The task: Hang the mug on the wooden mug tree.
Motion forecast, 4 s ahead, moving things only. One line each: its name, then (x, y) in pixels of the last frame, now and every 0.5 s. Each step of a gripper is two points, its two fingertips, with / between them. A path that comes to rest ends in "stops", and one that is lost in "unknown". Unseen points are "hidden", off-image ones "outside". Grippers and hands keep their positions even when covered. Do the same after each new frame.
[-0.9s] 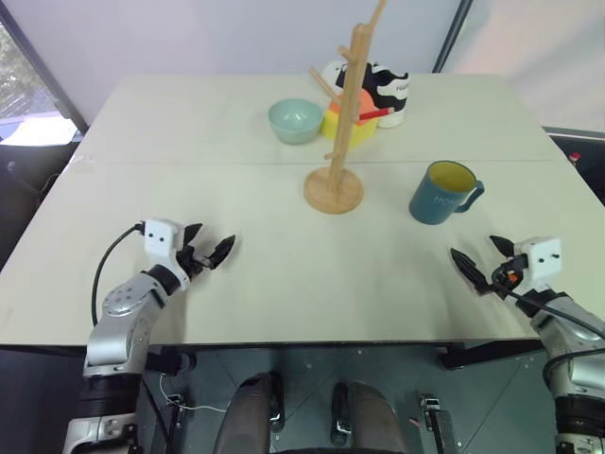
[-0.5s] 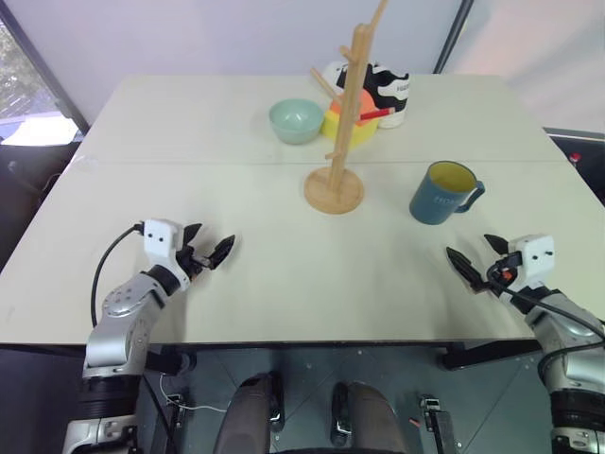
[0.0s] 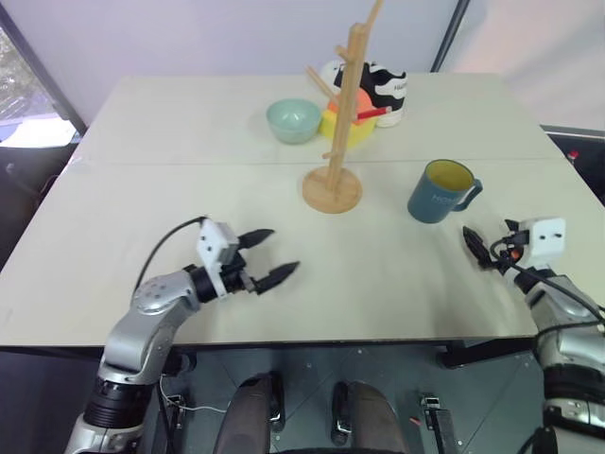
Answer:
teal mug with yellow interior: (443, 192) (443, 192) (437, 190) (434, 192) (410, 174) (378, 146) (351, 140) (344, 145) (348, 149)
left gripper: (275, 231)/(301, 262) (305, 232)/(329, 271) (310, 232)/(334, 272) (307, 232)/(331, 271) (285, 216)/(311, 253) (258, 195)/(287, 228) (247, 186)/(278, 219) (248, 186)/(278, 219) (229, 181)/(262, 206)
right gripper: (463, 226)/(504, 219) (460, 207)/(502, 201) (453, 199)/(481, 193) (450, 195)/(463, 191) (429, 166)/(437, 161) (398, 125)/(404, 119) (369, 109)/(374, 102) (357, 121)/(361, 95) (407, 99)/(430, 71)

